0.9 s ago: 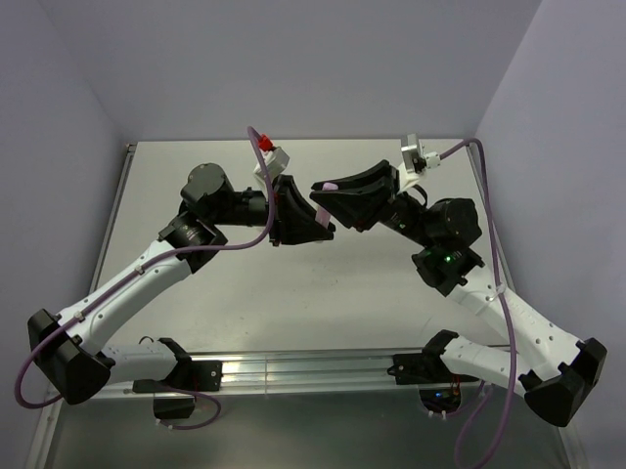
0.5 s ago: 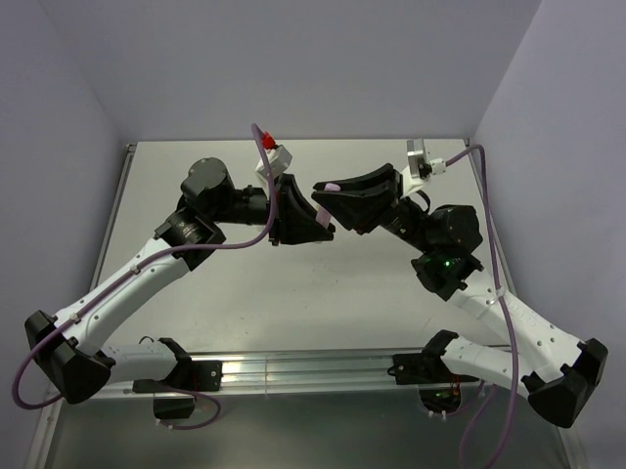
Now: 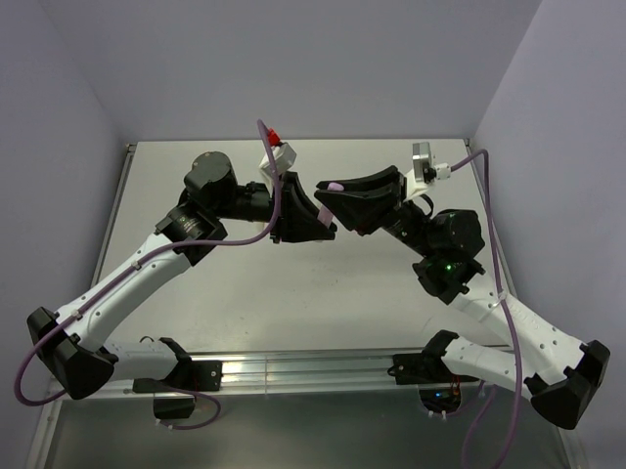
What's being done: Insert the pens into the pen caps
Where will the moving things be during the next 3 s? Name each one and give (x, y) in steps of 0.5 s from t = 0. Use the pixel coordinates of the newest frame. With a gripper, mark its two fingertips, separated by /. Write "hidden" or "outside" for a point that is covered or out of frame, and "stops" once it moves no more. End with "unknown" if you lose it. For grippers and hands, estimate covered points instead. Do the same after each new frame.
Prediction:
light purple highlighter pen with cap: (327, 211) (328, 212) (329, 199) (330, 191) hidden hidden hidden
robot's left gripper: (335, 226)/(335, 230) (336, 228)/(335, 232) (337, 208)/(338, 211) (335, 196)/(337, 197) (334, 213)/(338, 213) (332, 222)/(340, 223) (329, 221)/(343, 222)
robot's right gripper: (310, 193)/(312, 188) (311, 195)/(313, 189) (331, 148)/(346, 140) (365, 145)/(383, 143) (359, 169)/(378, 168) (356, 180)/(375, 179) (361, 180)/(379, 180)

